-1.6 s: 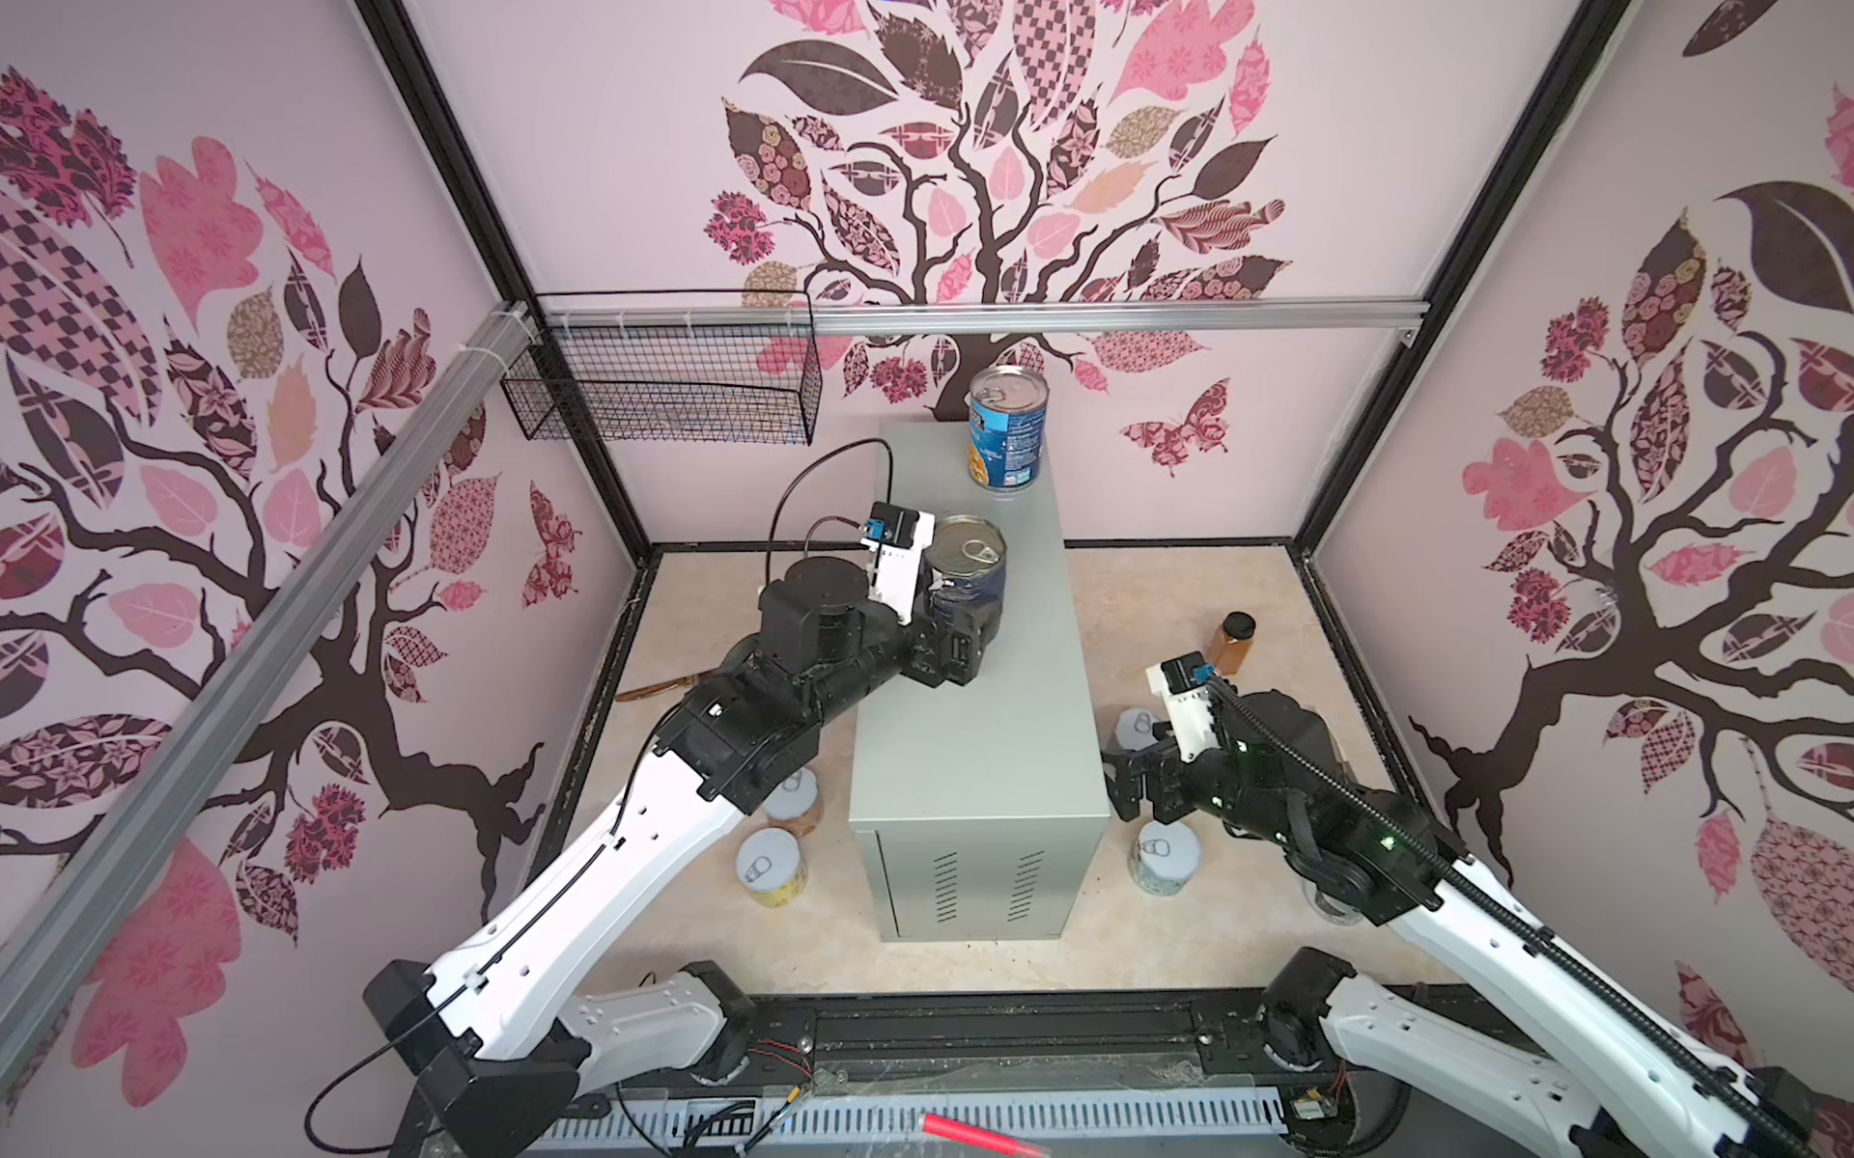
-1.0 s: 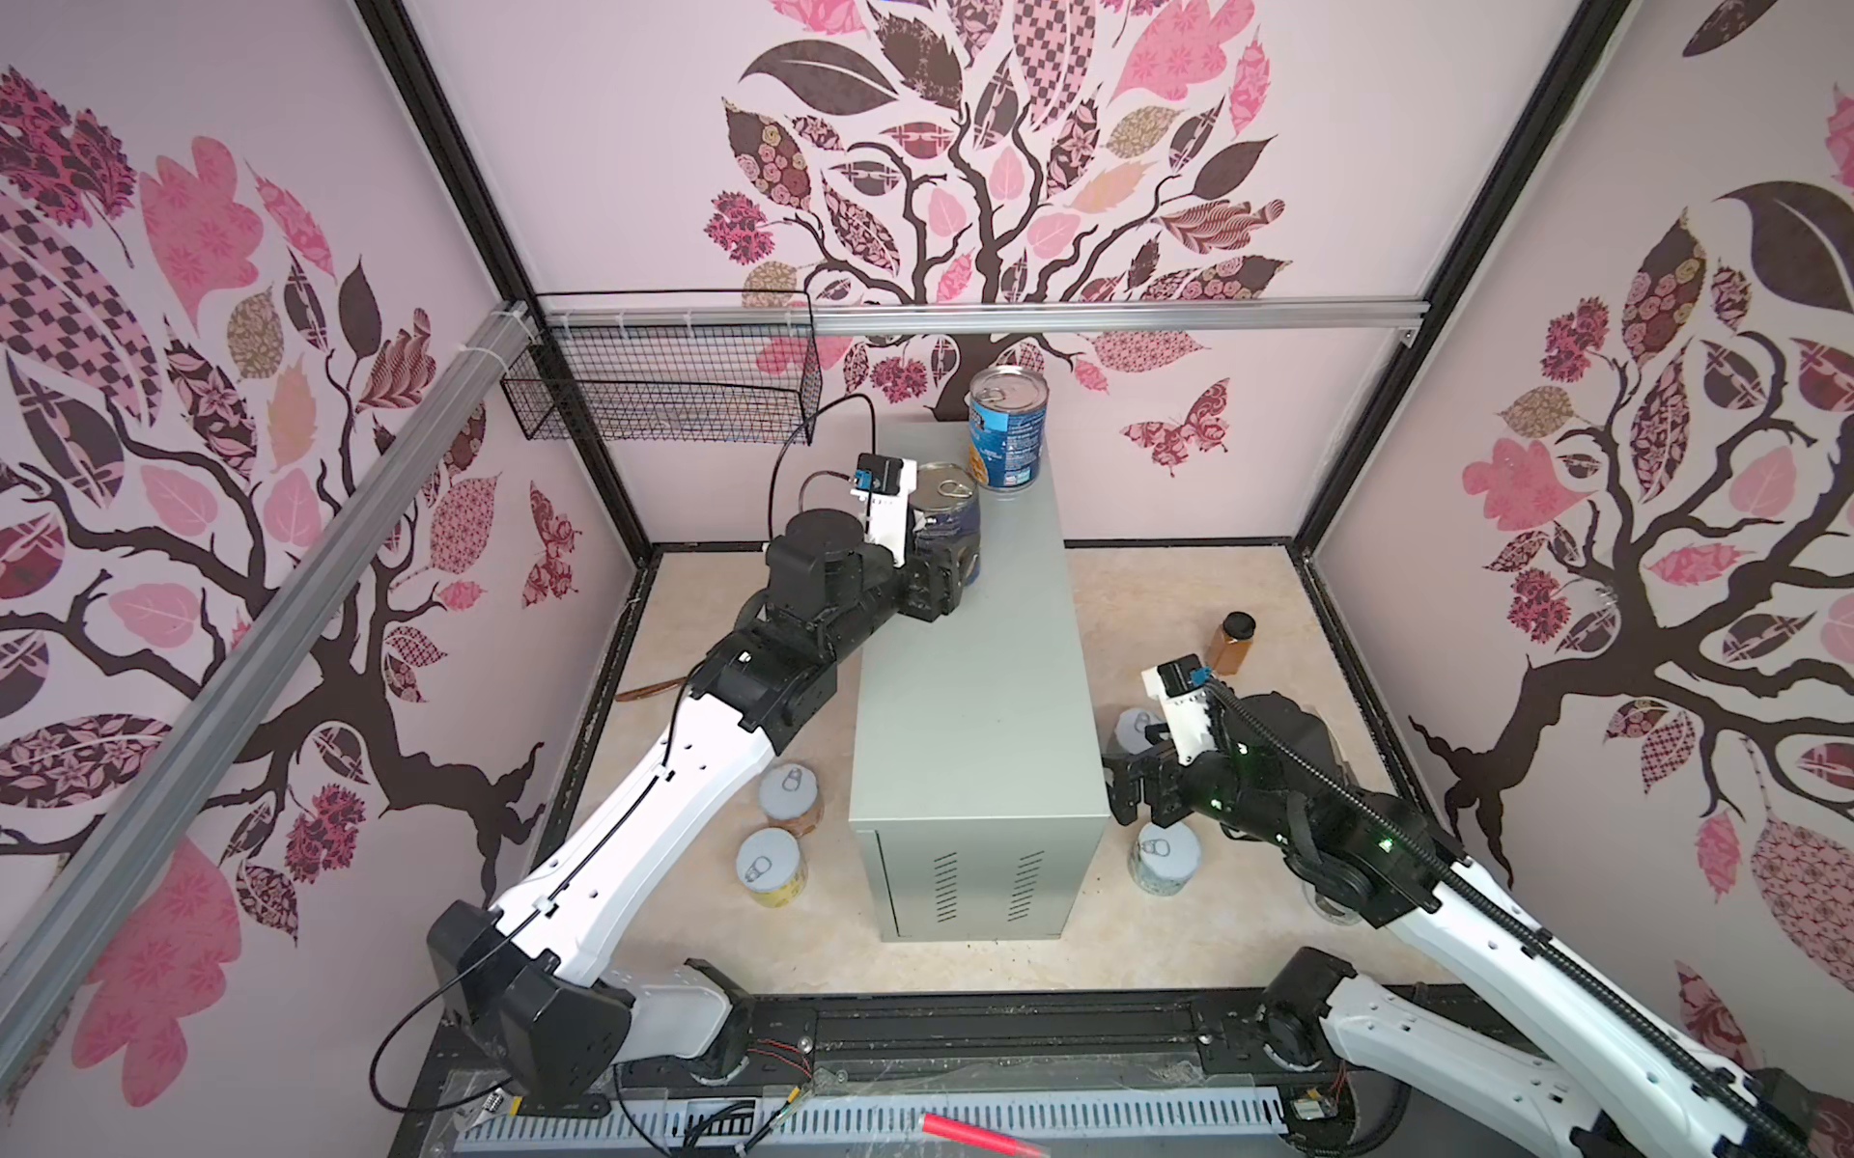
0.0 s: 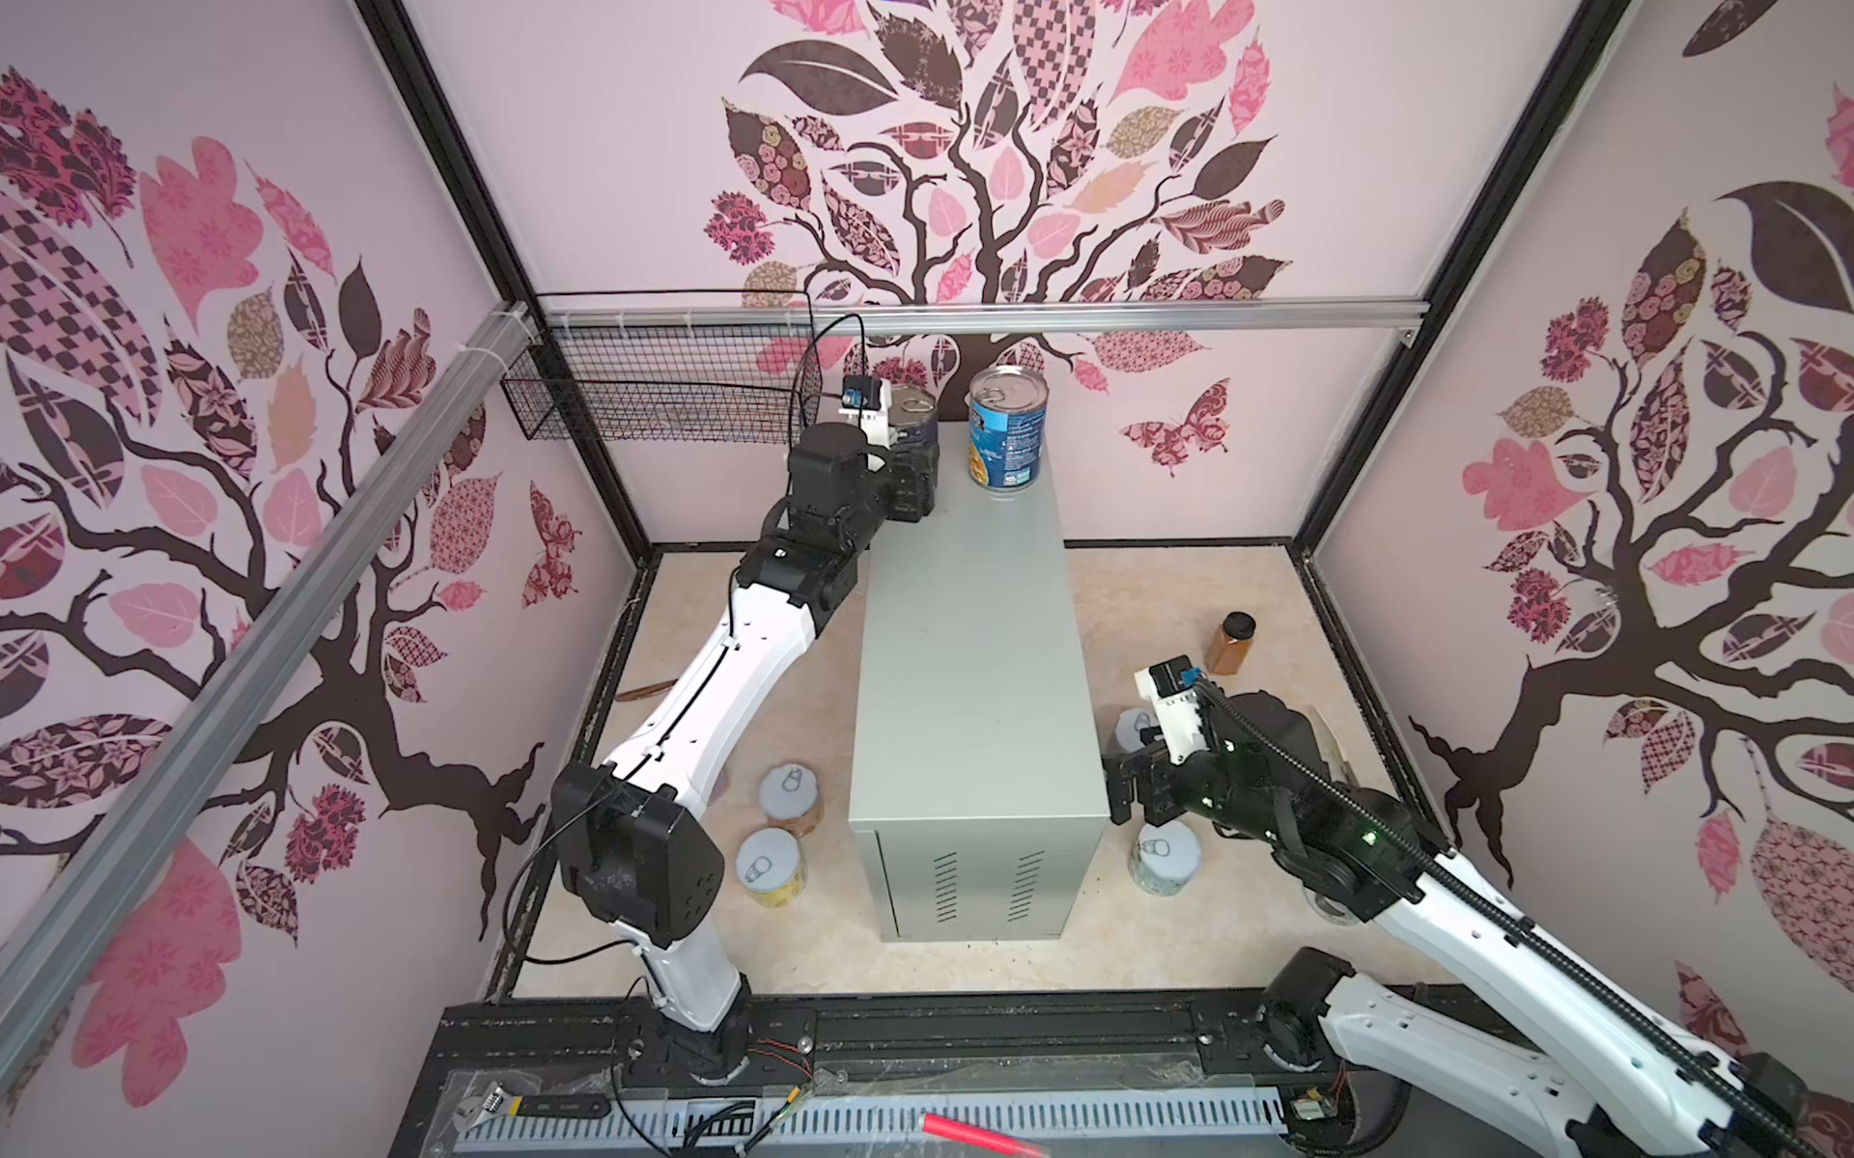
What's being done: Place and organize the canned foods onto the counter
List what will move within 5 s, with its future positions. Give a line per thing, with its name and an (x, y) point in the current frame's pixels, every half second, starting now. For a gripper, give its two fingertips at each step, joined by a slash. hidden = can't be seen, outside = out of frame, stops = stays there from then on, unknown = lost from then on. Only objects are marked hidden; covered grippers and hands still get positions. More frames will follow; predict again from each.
robot's left gripper: (874, 444)/(928, 449) (888, 435)/(940, 441) (894, 434)/(946, 441) (888, 458)/(955, 465) (863, 449)/(940, 455) (804, 536)/(887, 534) (775, 709)/(853, 699) (758, 771)/(834, 752) (758, 790)/(838, 776) (738, 786)/(820, 770) (738, 783)/(820, 766)
robot's right gripper: (1076, 765)/(1138, 736) (1073, 764)/(1136, 738) (1073, 764)/(1136, 738) (1078, 755)/(1146, 735) (1093, 738)/(1165, 727) (1117, 735)/(1194, 733) (1133, 783)/(1211, 791) (1148, 805)/(1225, 825) (1126, 832)/(1203, 846) (1130, 842)/(1204, 858) (1117, 842)/(1190, 857)

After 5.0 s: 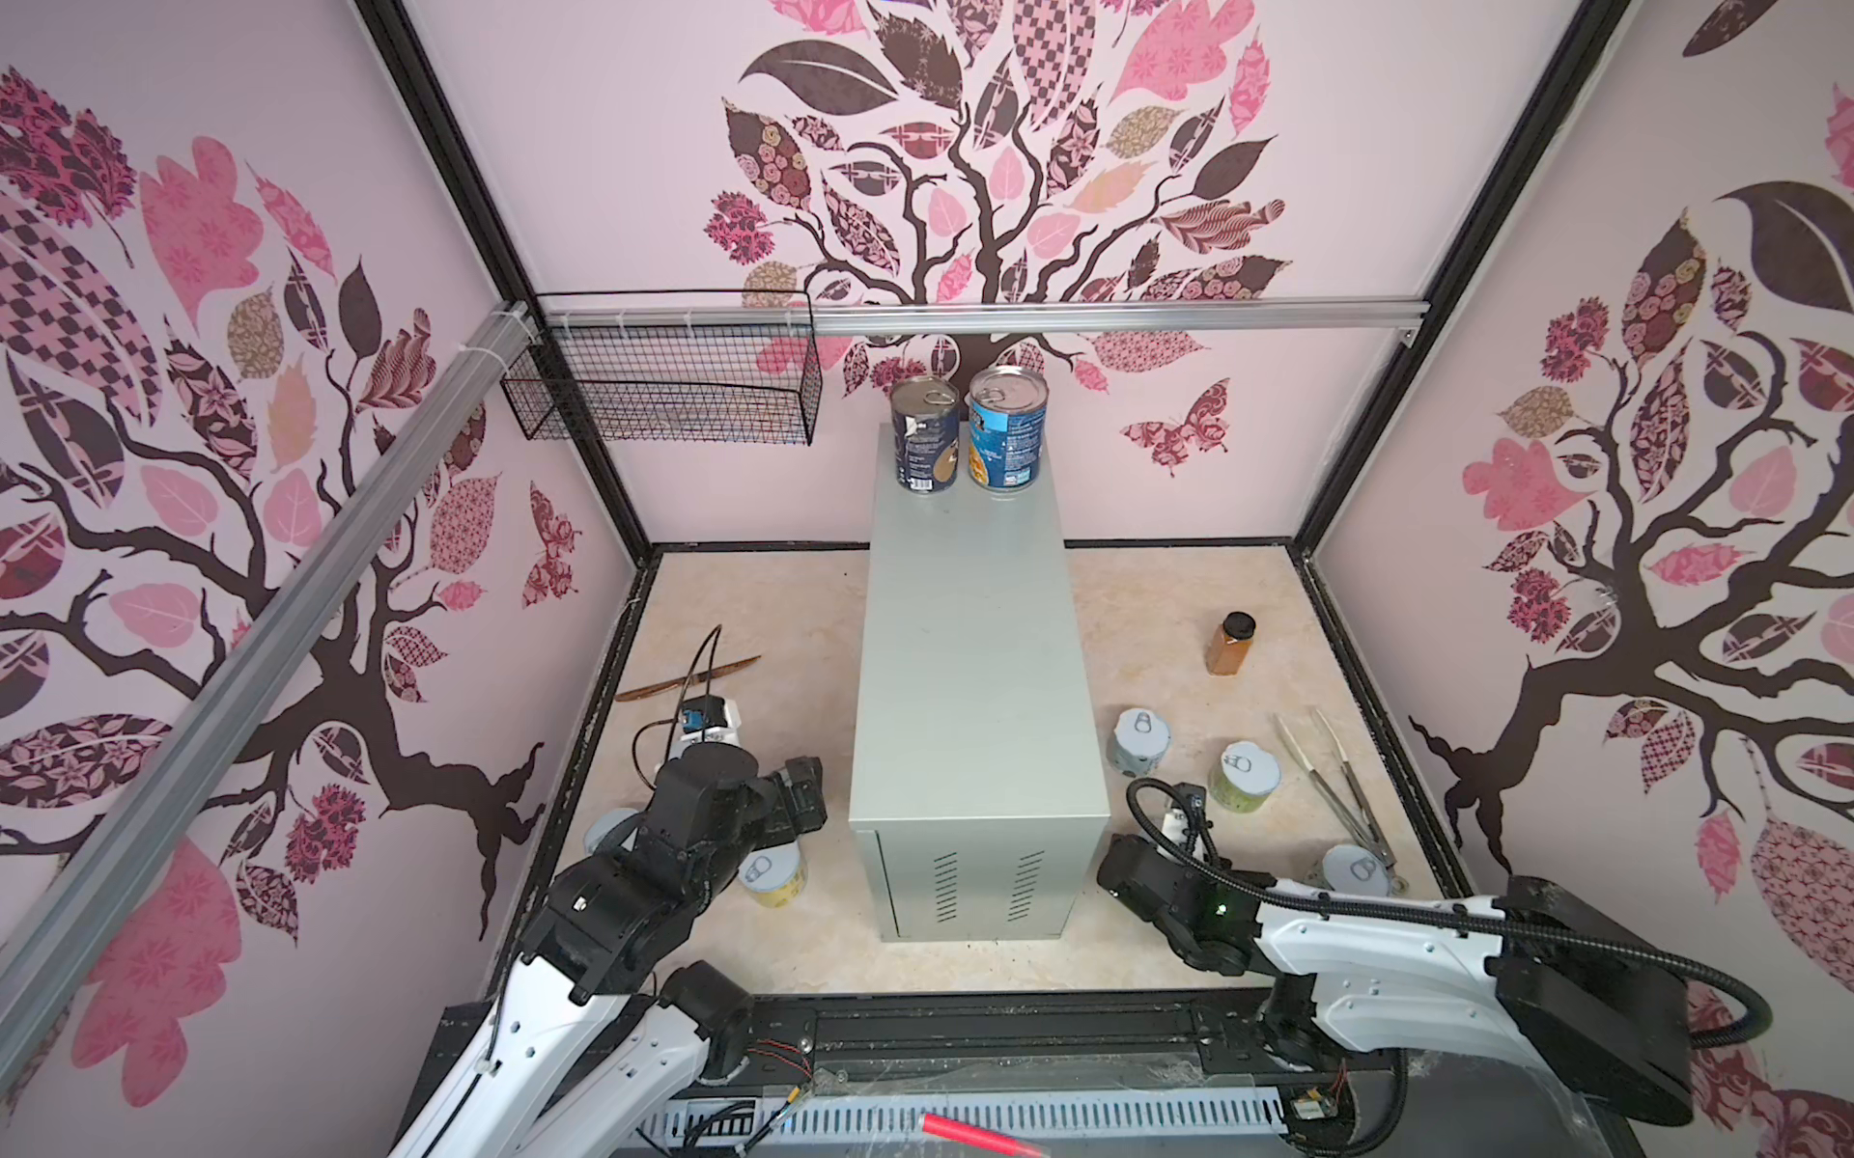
small pale teal can: hidden hidden (1167, 831) (1191, 761) (1188, 673) (1082, 583) (1035, 515) (1014, 500) stops
robot's left gripper: (738, 783)/(820, 766) (745, 784)/(826, 768) (778, 784)/(856, 780) (781, 752)/(861, 756) (770, 711)/(857, 720) (773, 695)/(859, 704) (780, 727)/(862, 734) stops
robot's right gripper: (1117, 842)/(1189, 857) (1121, 840)/(1175, 851) (1118, 828)/(1175, 835) (1142, 765)/(1205, 766) (1131, 680)/(1202, 665) (1035, 601)/(1103, 579) (989, 521)/(1050, 507) (977, 513)/(1035, 499) (974, 501)/(1032, 488) stops

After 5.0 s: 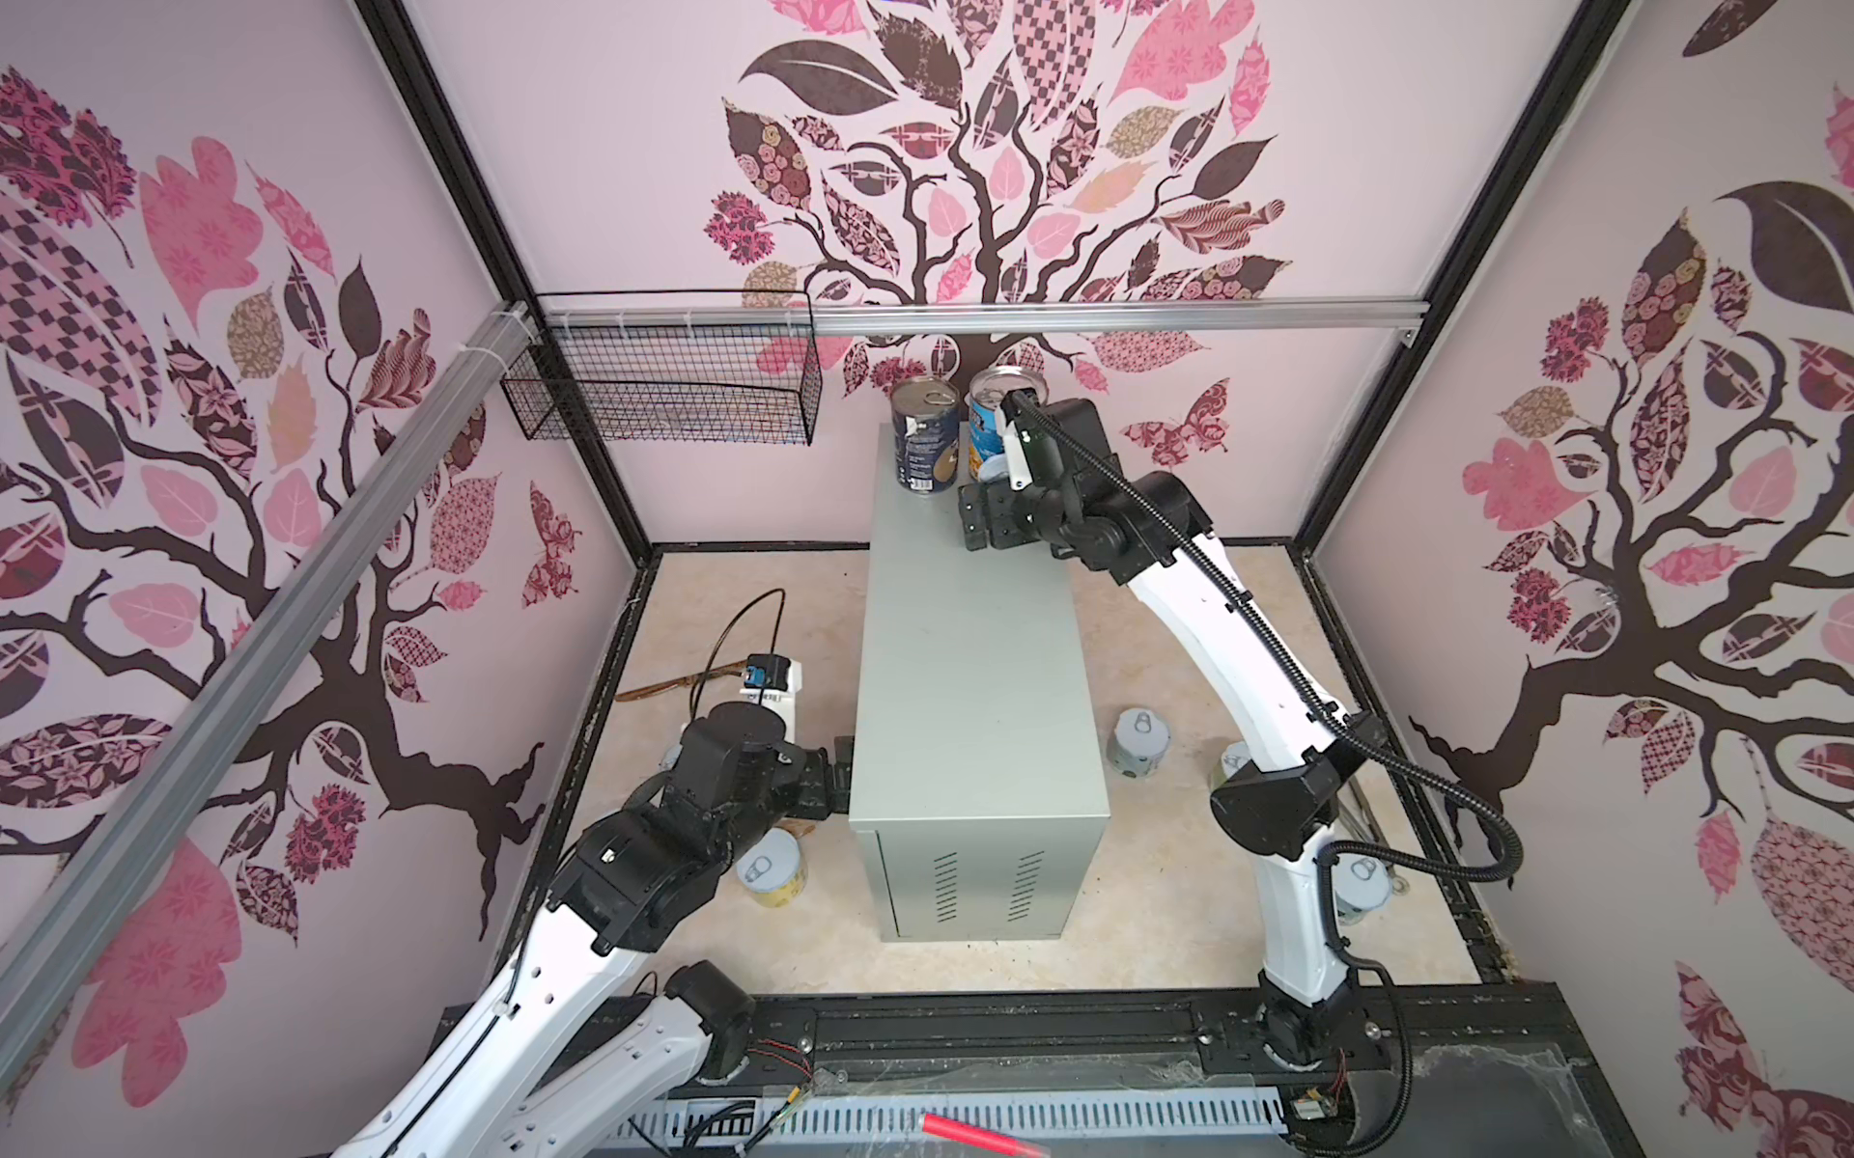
robot's left gripper: (787, 736)/(868, 744) (755, 730)/(839, 726) (722, 745)/(805, 725) (708, 756)/(785, 724) (721, 763)/(796, 734) (731, 776)/(804, 750) (754, 783)/(826, 763) (756, 792)/(828, 775) (757, 820)/(826, 796) stops
robot's right gripper: (964, 505)/(1040, 489) (985, 489)/(1065, 473) (1062, 555)/(1142, 540) (1178, 629)/(1257, 631) (1152, 725)/(1220, 739) (1131, 757)/(1193, 769) (1113, 767)/(1173, 776) stops

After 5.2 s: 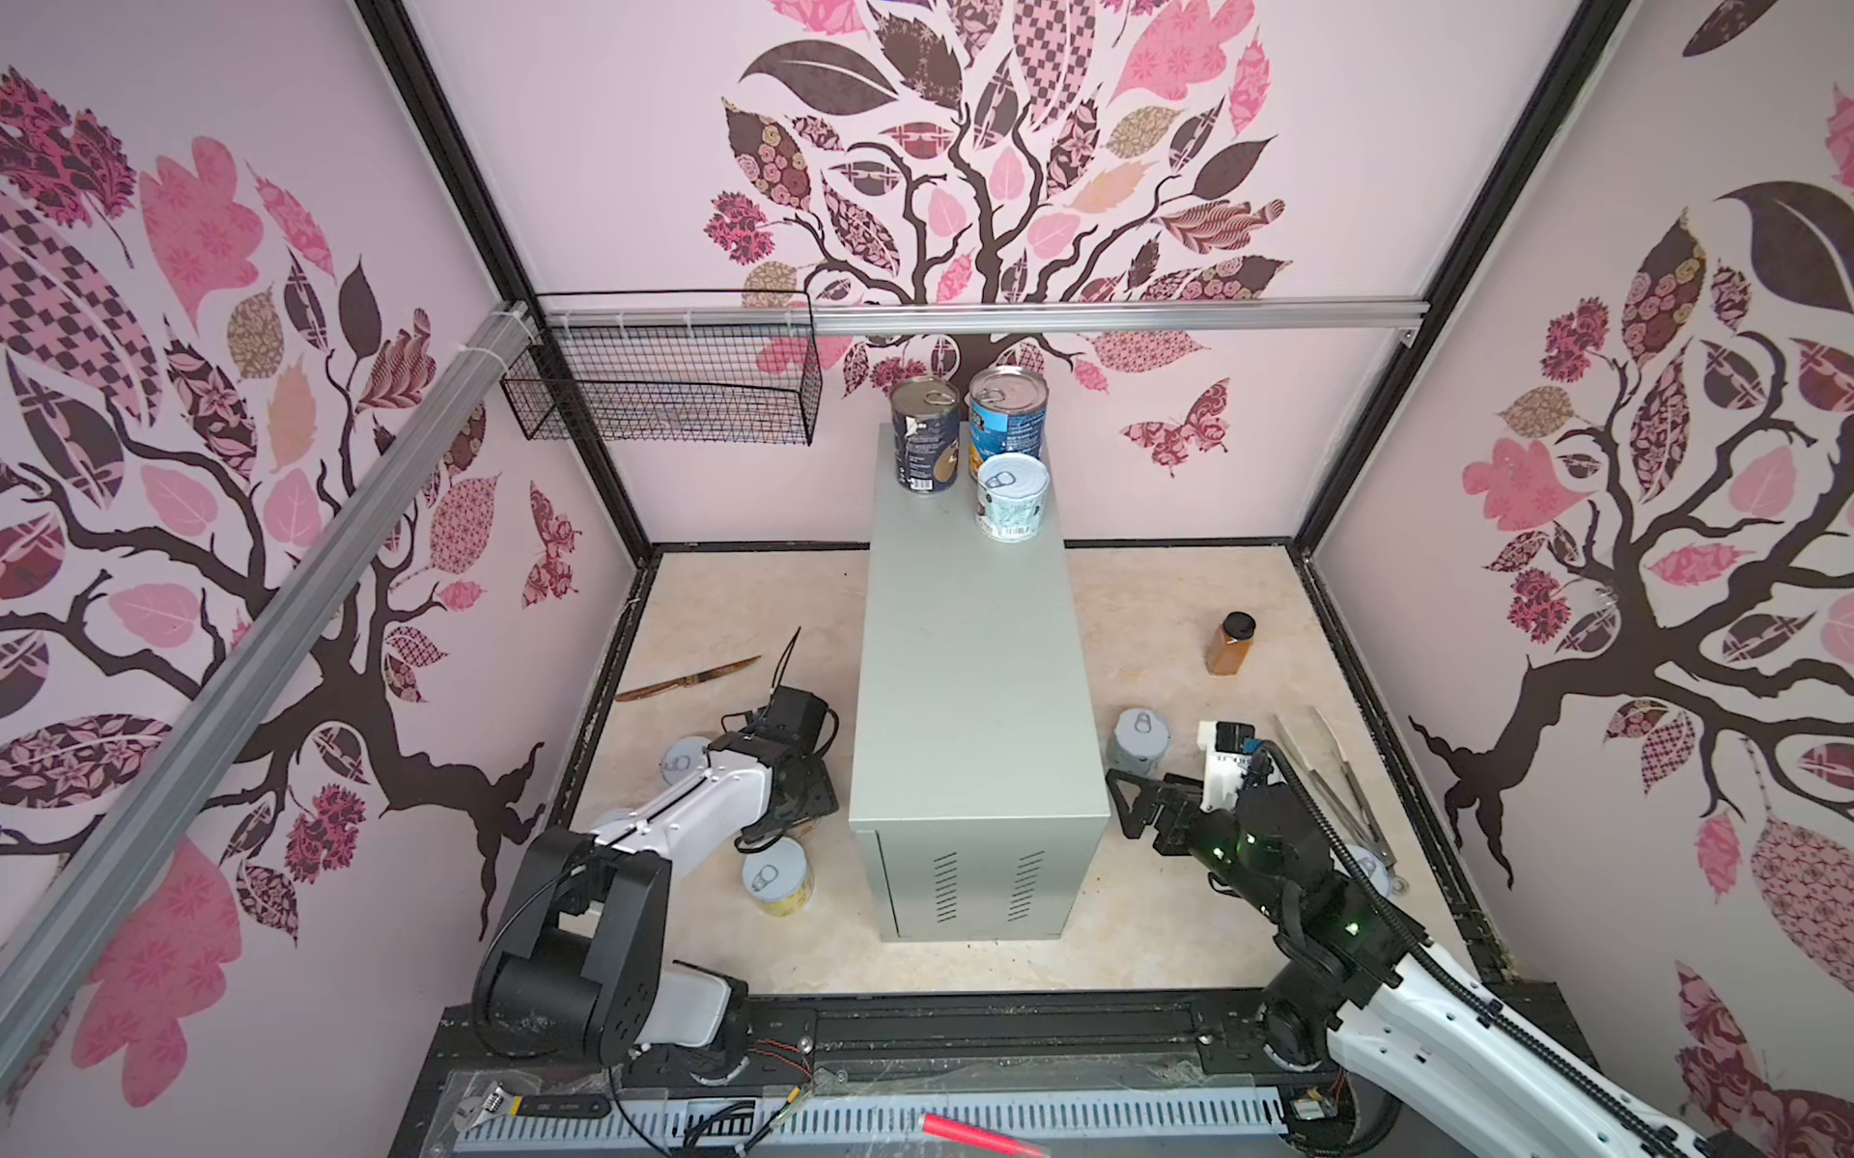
small orange can: hidden hidden hidden (839, 606) (910, 619) (925, 616) (941, 612) (942, 605) (933, 595) (924, 585) (924, 521)
robot's left gripper: (766, 817)/(818, 798) (761, 744)/(818, 729) (762, 666)/(825, 659) (813, 604)/(880, 614) (892, 620)/(956, 647) (903, 610)/(972, 642) (897, 589)/(983, 628) (879, 624)/(962, 665) (916, 598)/(988, 633) (892, 574)/(951, 597) (887, 509)/(943, 524)

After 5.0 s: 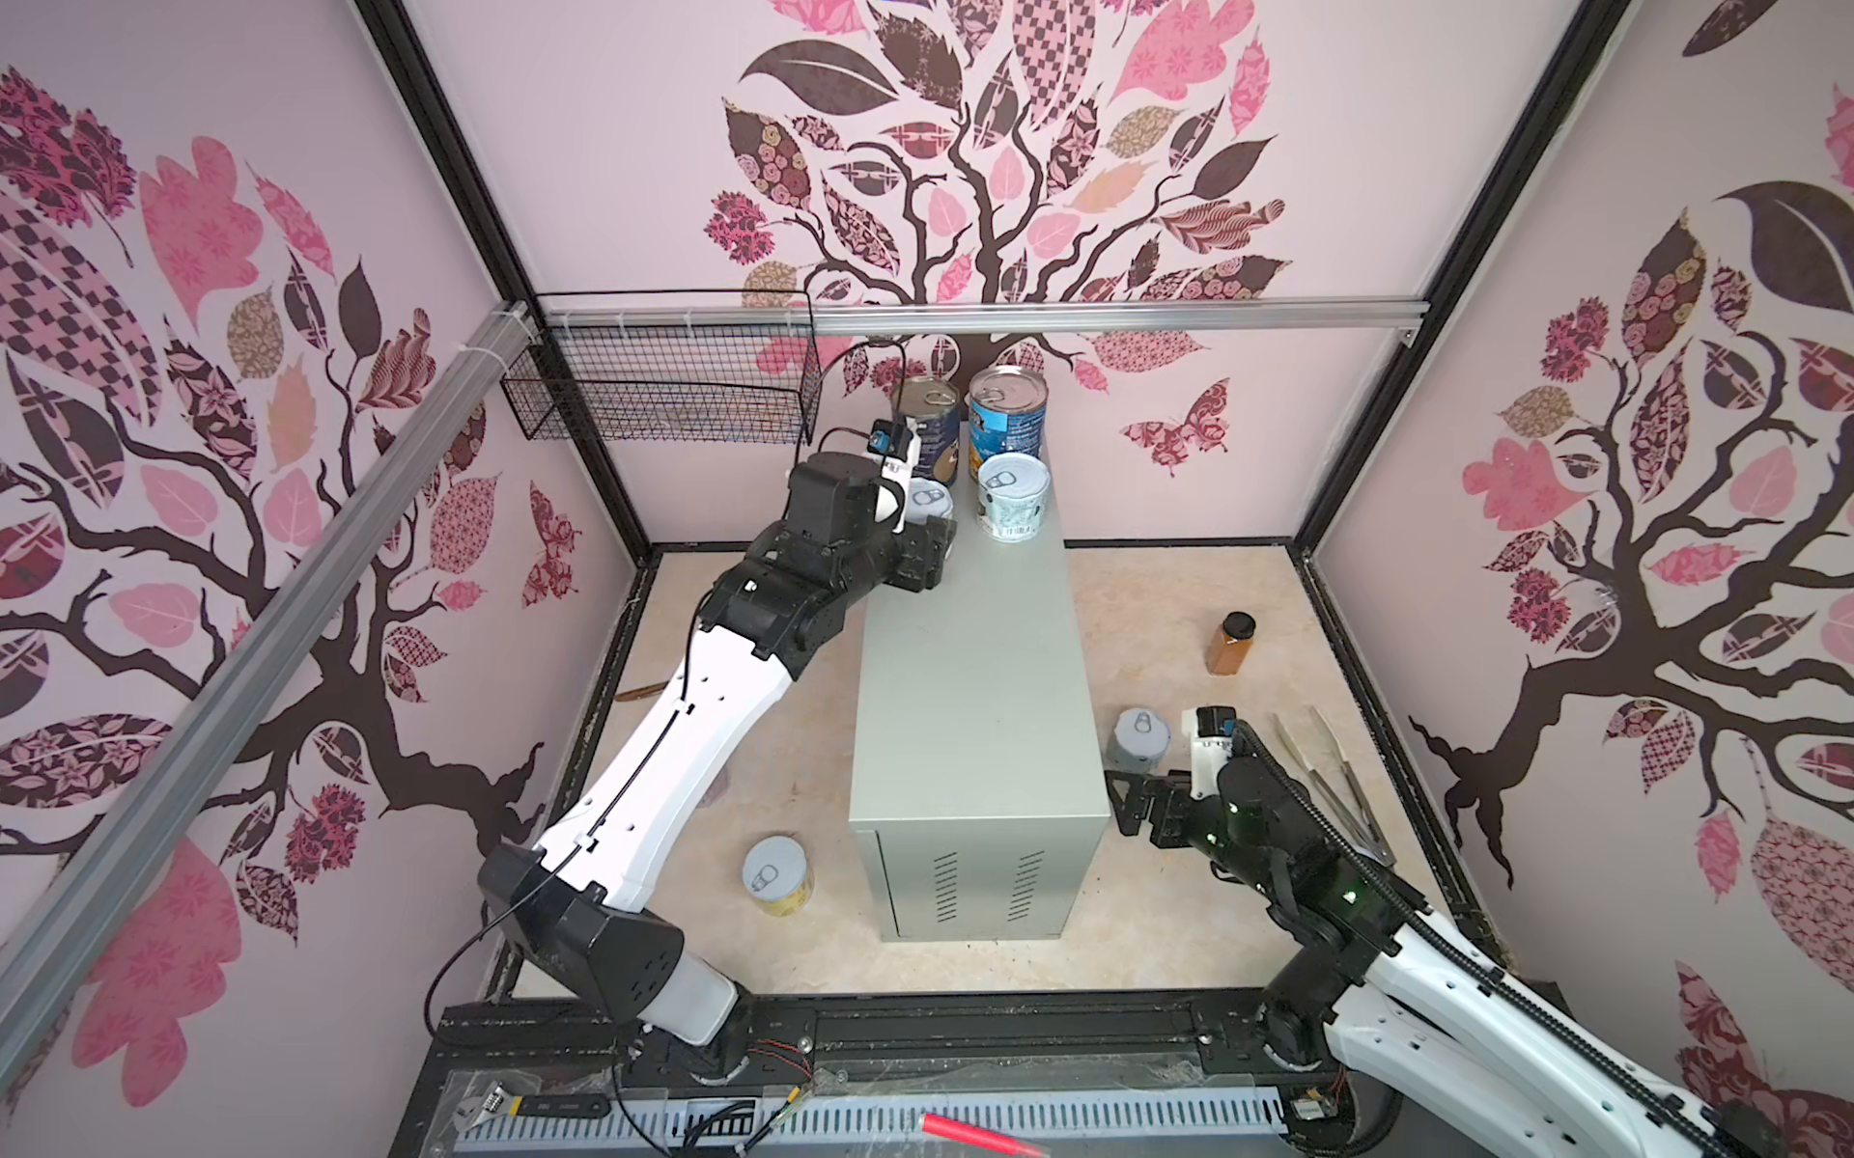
robot's left gripper: (887, 509)/(943, 524) (896, 486)/(949, 499) (900, 484)/(963, 500) (895, 486)/(967, 503) (849, 480)/(933, 500) (773, 567)/(864, 573) (716, 719)/(805, 709) (724, 771)/(806, 753) (733, 768)/(815, 752) stops
robot's right gripper: (1104, 776)/(1167, 776) (1093, 780)/(1155, 778) (1091, 779)/(1153, 777) (1096, 778)/(1159, 777) (1111, 763)/(1177, 765) (1132, 739)/(1206, 744) (1137, 747)/(1213, 756) (1121, 785)/(1194, 800) (1107, 779)/(1177, 794) (1099, 747)/(1166, 761) (1084, 725)/(1150, 740)

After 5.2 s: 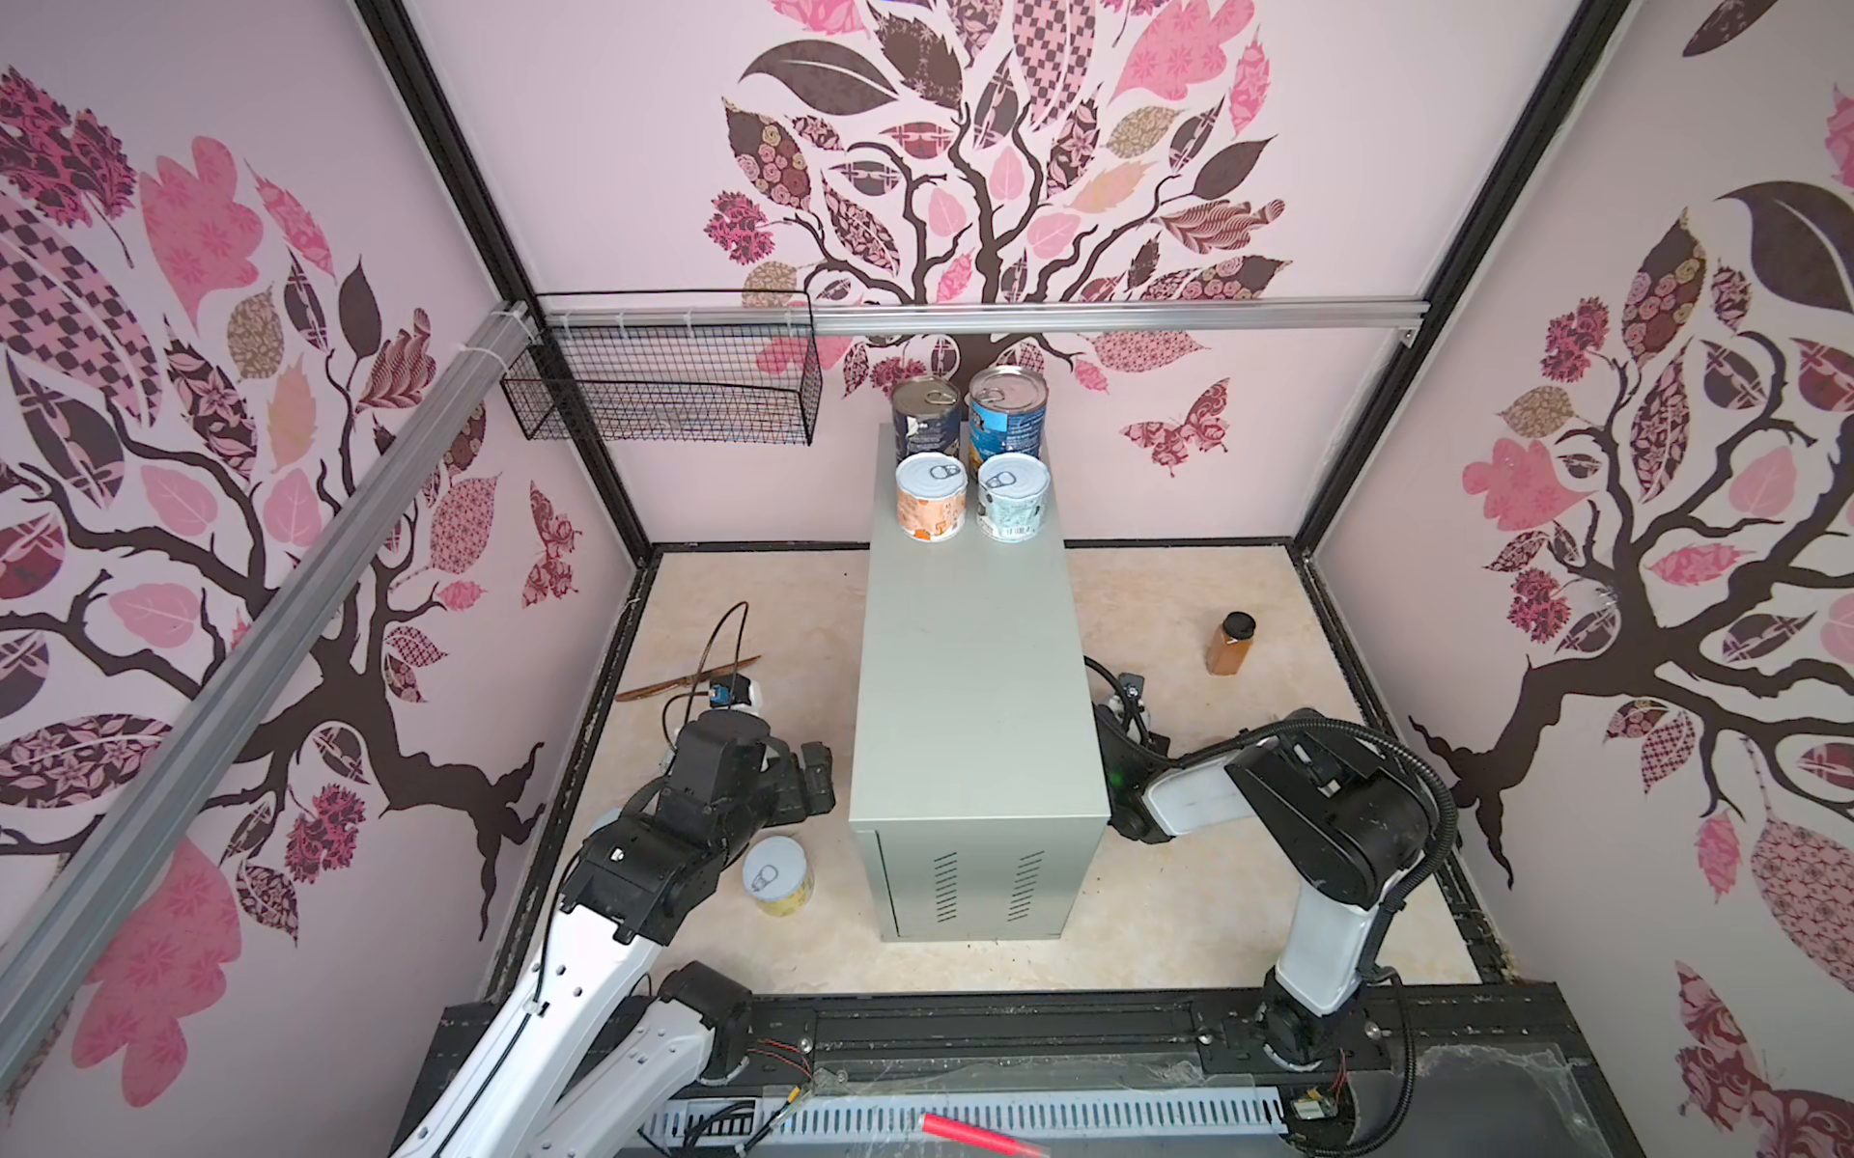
small blue-grey can: hidden hidden hidden hidden hidden (1171, 677) (1184, 642) (1172, 604) (1125, 581) (1071, 564) (1040, 550)
robot's right gripper: (1080, 720)/(1144, 734) (1094, 716)/(1145, 727) (1096, 719)/(1146, 729) (1103, 713)/(1156, 721) (1121, 715)/(1177, 721) (1135, 682)/(1194, 686) (1140, 657)/(1200, 655) (1130, 619)/(1192, 613) (1092, 598)/(1152, 587) (1030, 585)/(1090, 570) (993, 571)/(1053, 552)

